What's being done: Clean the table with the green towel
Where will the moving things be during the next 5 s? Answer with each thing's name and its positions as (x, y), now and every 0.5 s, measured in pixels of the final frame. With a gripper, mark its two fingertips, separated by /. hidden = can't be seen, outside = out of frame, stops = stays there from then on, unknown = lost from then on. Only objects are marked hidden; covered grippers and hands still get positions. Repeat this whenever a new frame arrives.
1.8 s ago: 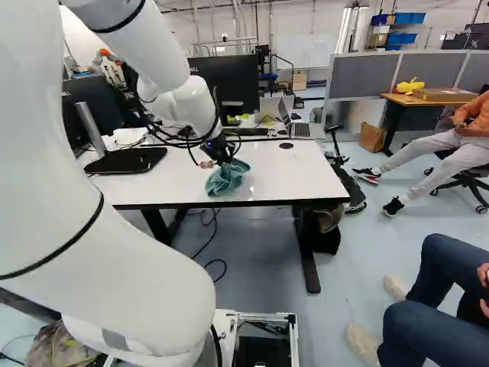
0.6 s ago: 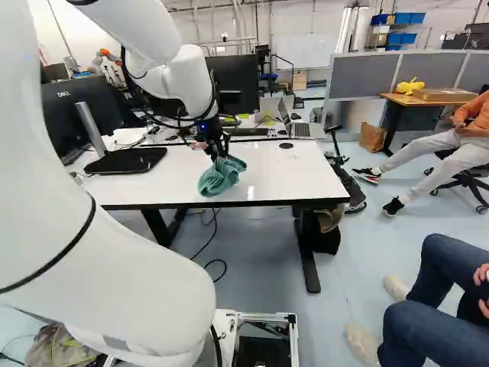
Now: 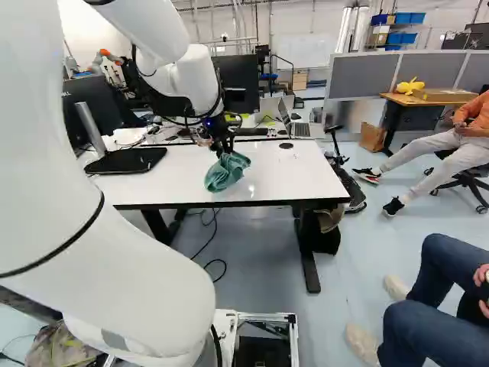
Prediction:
green towel: (227, 171) (239, 156) (250, 151) (263, 149) (276, 148) (287, 151) (287, 154) (287, 156) stops
robot's right gripper: (229, 162)/(232, 163) (241, 147)/(244, 148) (252, 143)/(255, 143) (265, 141)/(267, 141) (278, 139)/(280, 139) (289, 142)/(292, 142) (290, 147)/(293, 148) (290, 151)/(293, 151) (289, 154)/(292, 154) (288, 157)/(290, 158) (288, 158)/(290, 158)

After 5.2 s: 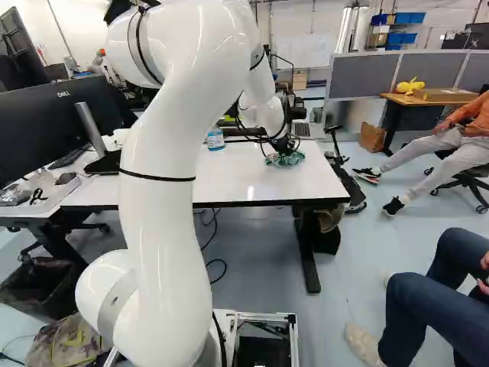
green towel: (286, 158) (286, 158) (286, 157) (293, 156) (299, 156) (296, 158) (290, 160) (285, 161) (279, 158) (283, 155) (287, 157)
robot's right gripper: (288, 158)/(290, 159) (288, 158)/(290, 158) (288, 155)/(290, 156) (297, 153)/(299, 154) (305, 154)/(308, 155) (307, 159)/(310, 159) (299, 160)/(302, 161) (289, 160)/(291, 160) (282, 156)/(284, 156) (287, 152)/(290, 153) (297, 152)/(300, 153)

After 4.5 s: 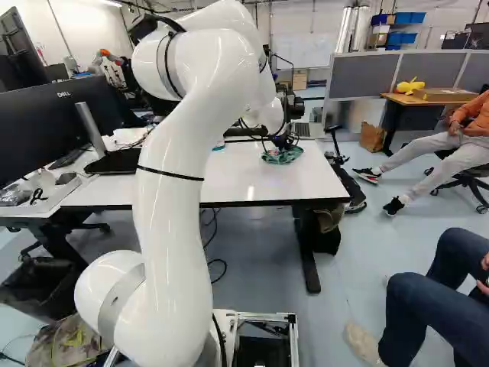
green towel: (283, 155) (287, 157) (292, 159) (290, 160) (283, 159) (280, 159) (278, 158) (275, 158) (270, 161) (267, 162) (272, 156)
robot's right gripper: (287, 152)/(290, 153) (297, 152)/(300, 153) (301, 156)/(304, 156) (295, 159)/(298, 160) (286, 158)/(289, 158) (283, 155)/(286, 155) (283, 152)/(285, 152) (279, 153)/(281, 154) (272, 156)/(274, 157) (270, 156)/(272, 156) (274, 148)/(277, 148)

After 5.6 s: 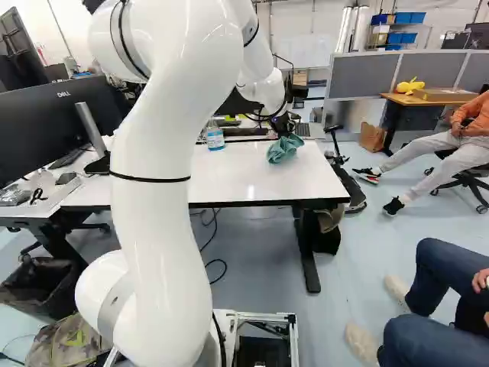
green towel: (284, 148) (288, 149) (290, 151) (290, 153) (290, 154) (290, 154) (290, 154) (290, 154) (288, 154) (280, 153) (278, 157)
robot's right gripper: (287, 141)/(290, 141) (292, 139)/(295, 140) (295, 144)/(297, 144) (295, 149)/(297, 150) (294, 151)/(297, 151) (294, 153)/(296, 154) (294, 153)/(296, 154) (293, 153)/(296, 154) (292, 152)/(294, 152) (283, 151)/(285, 151) (281, 155)/(283, 155)

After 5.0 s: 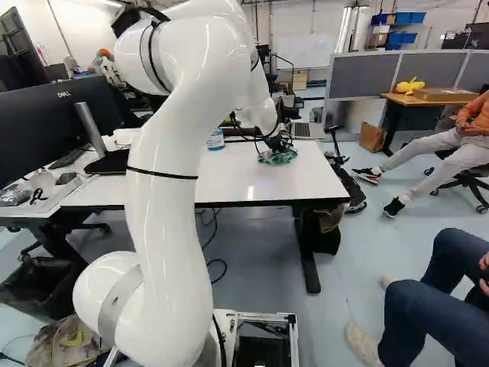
green towel: (278, 157) (285, 158) (293, 158) (297, 154) (290, 154) (283, 154) (282, 158) (286, 159) (287, 159) (285, 159) (281, 160)
robot's right gripper: (281, 155)/(283, 155) (290, 157)/(292, 157) (300, 156)/(302, 157) (301, 152)/(304, 153) (294, 150)/(296, 150) (285, 152)/(288, 152) (286, 156)/(288, 157) (293, 158)/(295, 159) (293, 155)/(295, 155) (290, 153)/(292, 153) (286, 153)/(288, 154)

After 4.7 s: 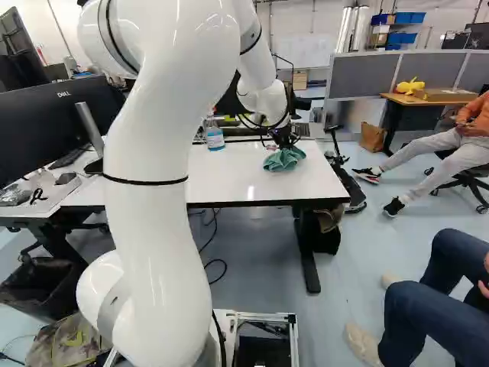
green towel: (284, 159) (280, 161) (273, 158) (260, 153) (249, 144) (237, 145) (227, 146) (217, 146) (207, 147) (195, 148) (183, 149)
robot's right gripper: (289, 153)/(291, 154) (283, 153)/(286, 154) (276, 151)/(278, 152) (264, 145)/(267, 145) (252, 136)/(255, 136) (240, 137)/(243, 138) (229, 138)/(232, 138) (219, 138)/(222, 138) (208, 139)/(211, 138) (197, 140)/(199, 139) (185, 141)/(187, 140)

